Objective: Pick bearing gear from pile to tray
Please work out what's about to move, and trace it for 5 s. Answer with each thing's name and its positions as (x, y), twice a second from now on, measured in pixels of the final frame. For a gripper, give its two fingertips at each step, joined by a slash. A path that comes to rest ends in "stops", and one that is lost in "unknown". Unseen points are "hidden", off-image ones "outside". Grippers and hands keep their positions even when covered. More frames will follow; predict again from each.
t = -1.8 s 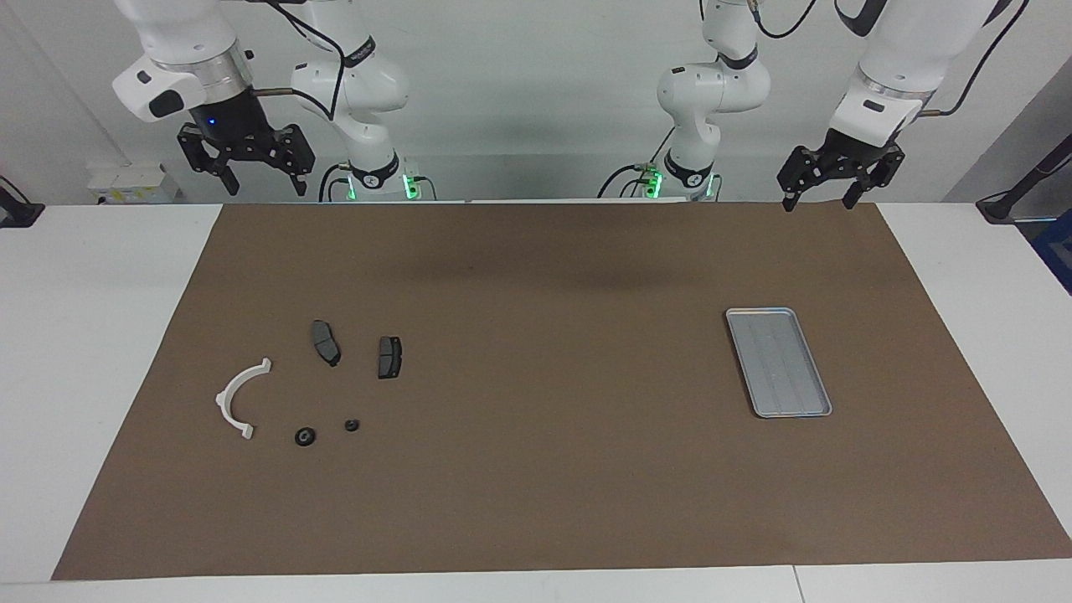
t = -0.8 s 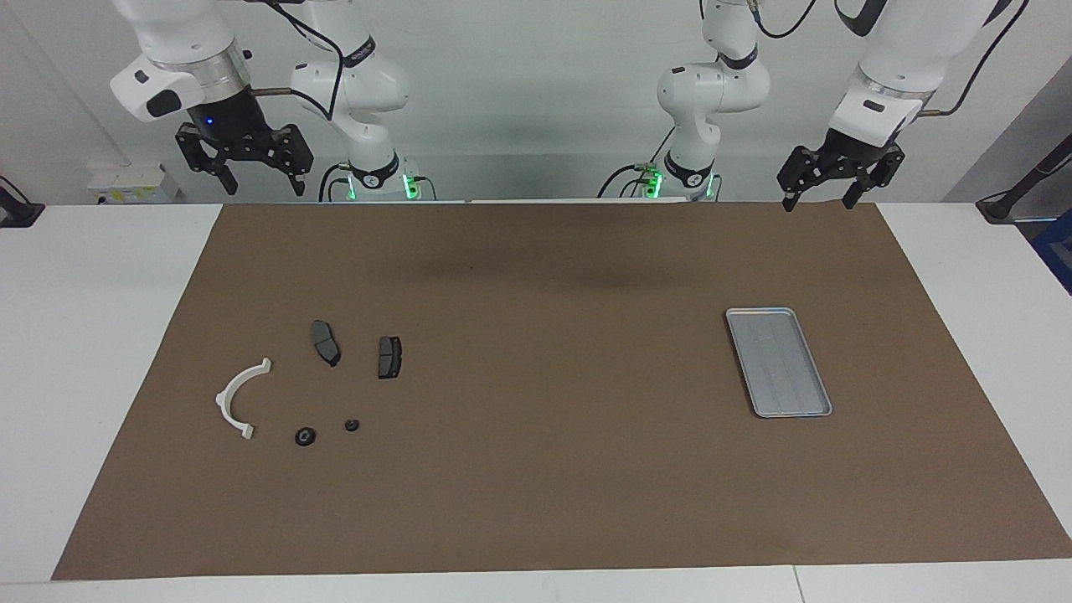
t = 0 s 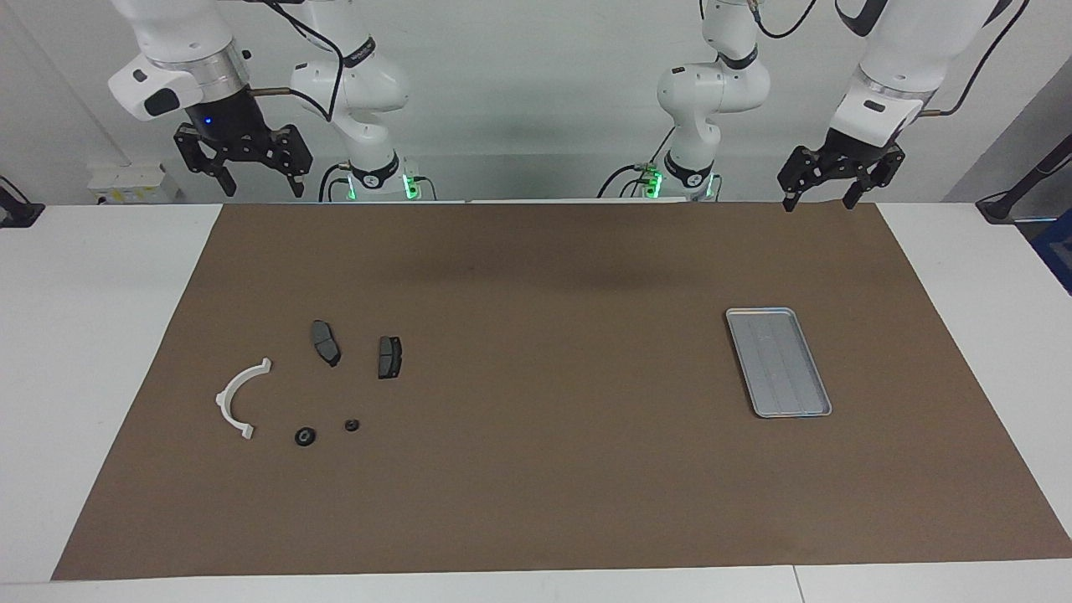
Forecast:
small black bearing gear: (352, 424) (352, 424) (352, 424) (352, 424) (352, 424) (352, 424) (352, 424) (352, 424) (350, 422) (346, 411) (371, 383)
robot's left gripper: (793, 207)/(848, 204) (795, 207)/(850, 204) (801, 207)/(855, 202) (796, 226)/(850, 222) (779, 249)/(831, 245) (773, 257)/(823, 253) (772, 258)/(824, 254) (767, 260)/(819, 256) (746, 287)/(796, 285) (725, 316)/(773, 313) (728, 318)/(776, 315)
robot's right gripper: (234, 198)/(297, 199) (253, 271)/(312, 273) (291, 359)/(341, 369) (315, 399)/(361, 414) (331, 412)/(374, 429) (329, 416)/(372, 434) (331, 422)/(371, 439) (346, 432)/(359, 437) (347, 433)/(357, 437) (338, 420)/(349, 425) (345, 383)/(356, 387)

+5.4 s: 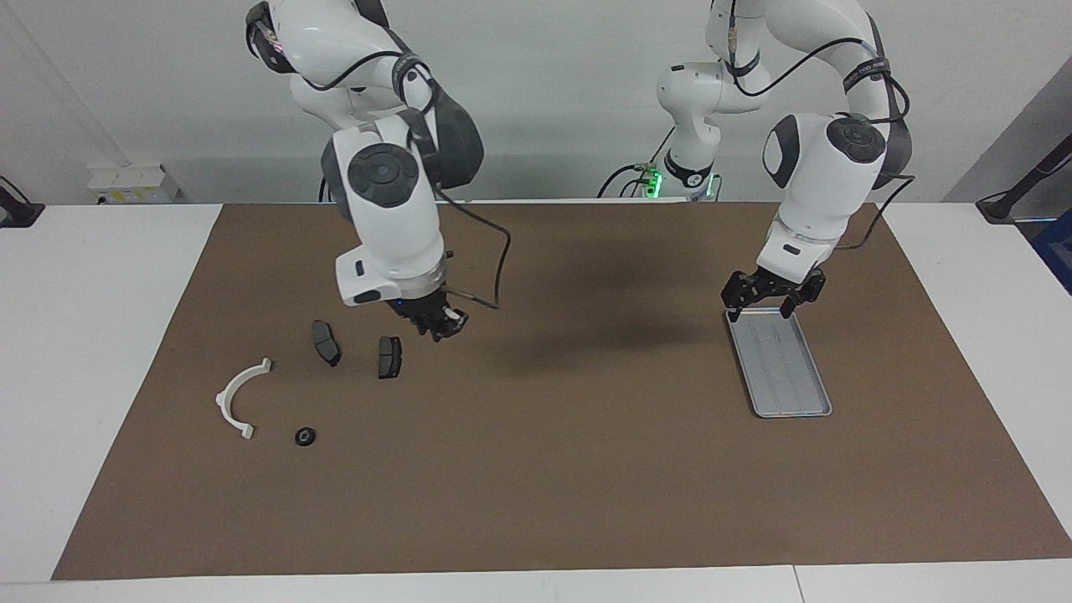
small black bearing gear: (437, 333) (531, 301) (579, 305) (590, 331) (590, 335) (588, 335) (588, 335) hidden hidden hidden (588, 335)
robot's left gripper: (736, 319)/(783, 315) (737, 319)/(784, 315) (738, 319)/(786, 315) (739, 319)/(787, 315) (747, 320)/(794, 315) (746, 321)/(794, 316) (716, 327)/(762, 322) (604, 354)/(648, 343) (583, 361)/(625, 351) (570, 350)/(611, 340) (570, 344)/(607, 336)
robot's right gripper: (426, 332)/(437, 337) (538, 294)/(548, 300) (576, 307)/(586, 313) (585, 334)/(593, 339) (580, 340)/(589, 345) (577, 338)/(590, 346) (552, 324)/(587, 351) (458, 343)/(502, 369) (322, 383)/(374, 397) (272, 409)/(324, 415) (272, 416)/(320, 424)

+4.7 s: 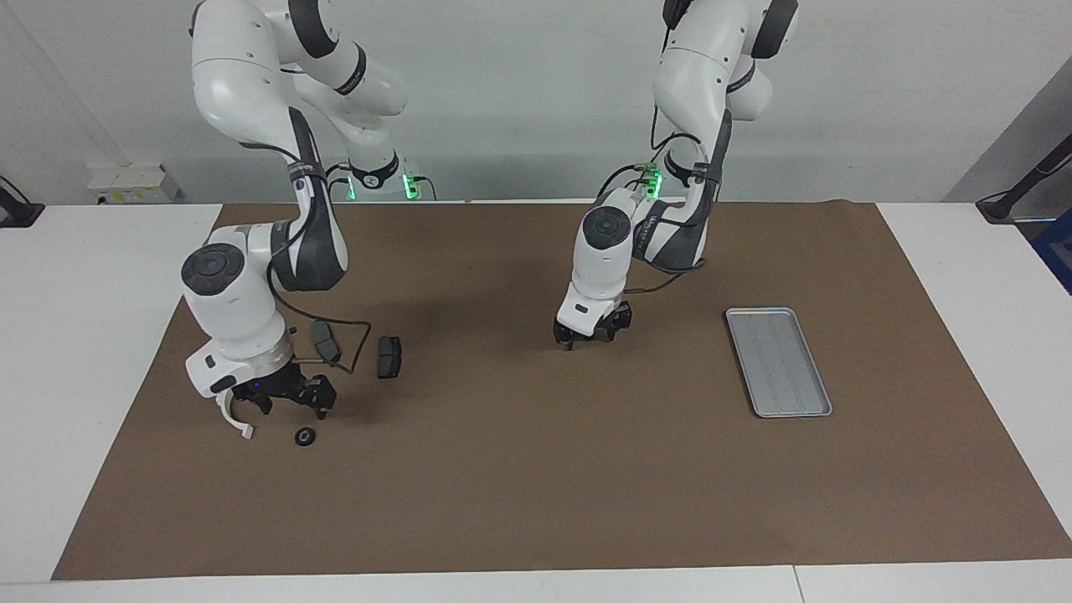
small black bearing gear: hidden (588, 335) (588, 335) (588, 335) (588, 335) (604, 333) (707, 324) (791, 318) (783, 328) (772, 333) (771, 336)
large black bearing gear: (305, 435) (305, 435) (305, 435) (305, 435) (305, 435) (302, 436) (297, 436) (291, 436) (297, 415) (387, 345) (504, 311)
robot's left gripper: (569, 348)/(608, 339) (568, 341)/(605, 332) (570, 333)/(604, 327) (571, 338)/(606, 334) (574, 339)/(604, 335) (584, 341)/(595, 339) (677, 324)/(690, 324) (795, 322)/(807, 324) (775, 332)/(787, 333) stops
robot's right gripper: (270, 411)/(321, 416) (277, 418)/(322, 428) (284, 418)/(327, 431) (286, 422)/(322, 432) (289, 425)/(317, 434) (293, 431)/(311, 436) (294, 432)/(309, 436) (287, 427)/(302, 431) (284, 396)/(302, 401) (400, 327)/(417, 334) (519, 299)/(532, 308)

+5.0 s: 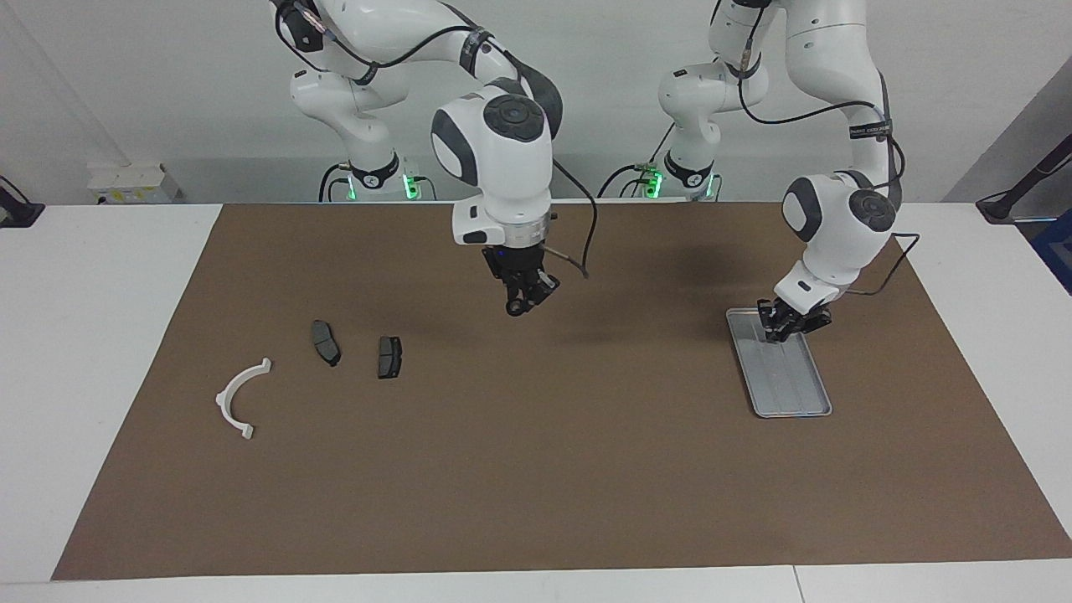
large black bearing gear: (514, 308) (565, 323) (571, 347) stops
robot's left gripper: (770, 339)/(781, 341) (759, 338)/(787, 342) (734, 343)/(771, 346) (703, 350)/(738, 351) (681, 353)/(717, 352) (624, 356)/(660, 352) (576, 353)/(611, 346) (555, 349)/(589, 341) (553, 349)/(587, 341) (551, 351)/(584, 343) (556, 351)/(575, 347)
robot's right gripper: (525, 299)/(539, 309) (563, 316)/(575, 325) (571, 340)/(582, 349) (567, 346)/(578, 354) (559, 341)/(579, 358) (525, 340)/(556, 372) (435, 337)/(481, 360) (310, 349)/(368, 357) (289, 352)/(348, 358) (270, 349)/(333, 350) (235, 287)/(300, 285)

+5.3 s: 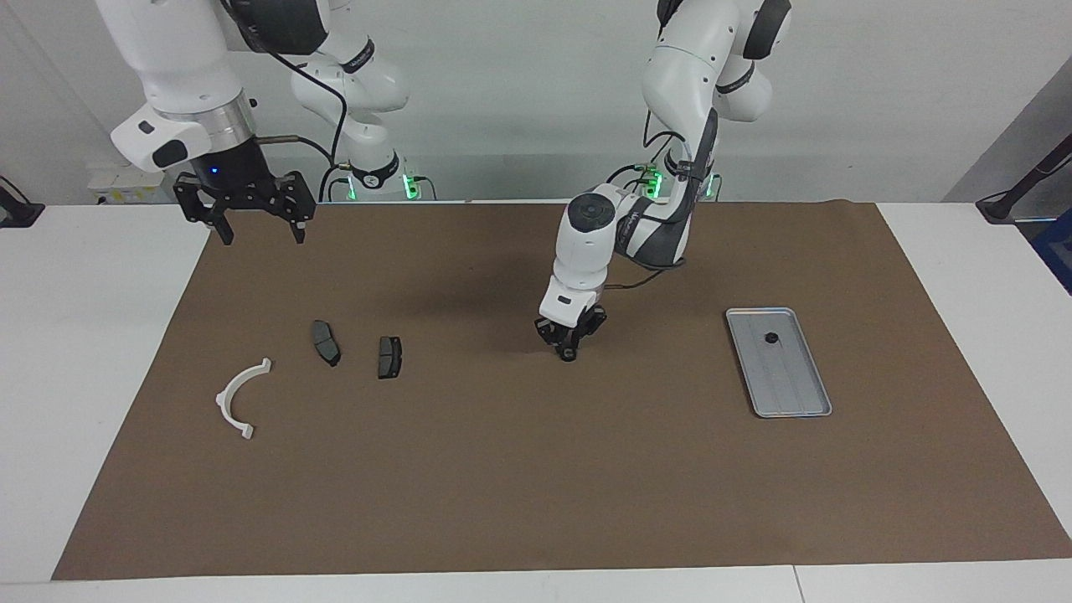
large black bearing gear: (566, 353) (585, 362) (699, 353) (776, 356) (797, 367) (784, 371) stops
robot's left gripper: (558, 352)/(572, 348) (576, 360)/(590, 356) (690, 349)/(706, 347) (796, 347)/(813, 348) (792, 362)/(808, 363) (777, 366)/(792, 368) (767, 366)/(796, 368) (783, 362)/(831, 363) (843, 306)/(893, 296) (832, 209)/(883, 201) (809, 203)/(862, 198)
robot's right gripper: (232, 240)/(298, 239) (231, 209)/(296, 210) (252, 210)/(313, 208) stops

